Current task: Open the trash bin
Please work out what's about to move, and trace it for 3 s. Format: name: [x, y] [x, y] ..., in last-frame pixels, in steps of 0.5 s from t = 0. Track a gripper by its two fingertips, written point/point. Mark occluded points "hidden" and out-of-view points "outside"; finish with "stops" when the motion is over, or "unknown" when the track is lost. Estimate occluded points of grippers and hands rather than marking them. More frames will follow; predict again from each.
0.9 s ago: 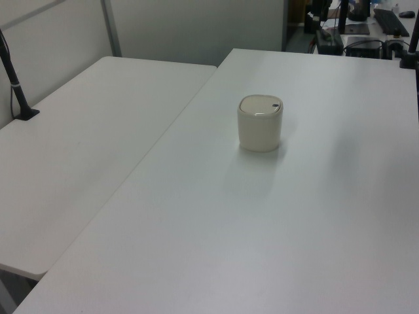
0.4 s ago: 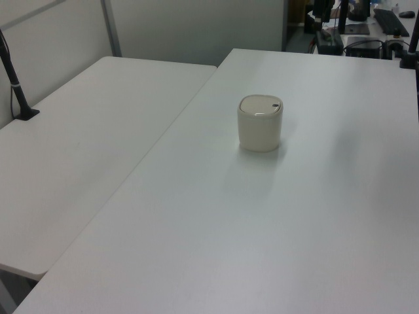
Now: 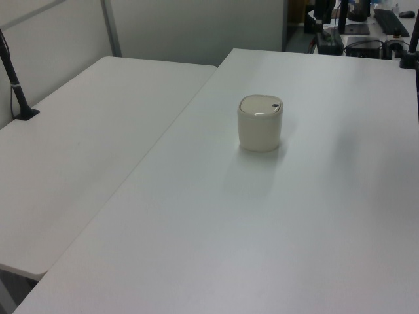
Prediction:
gripper: [326, 25]/[319, 33] [324, 27]/[318, 35] [306, 43]/[304, 46] [276, 68]/[276, 68] [258, 101]/[258, 101] [258, 108]/[258, 108] [277, 86]/[277, 86]

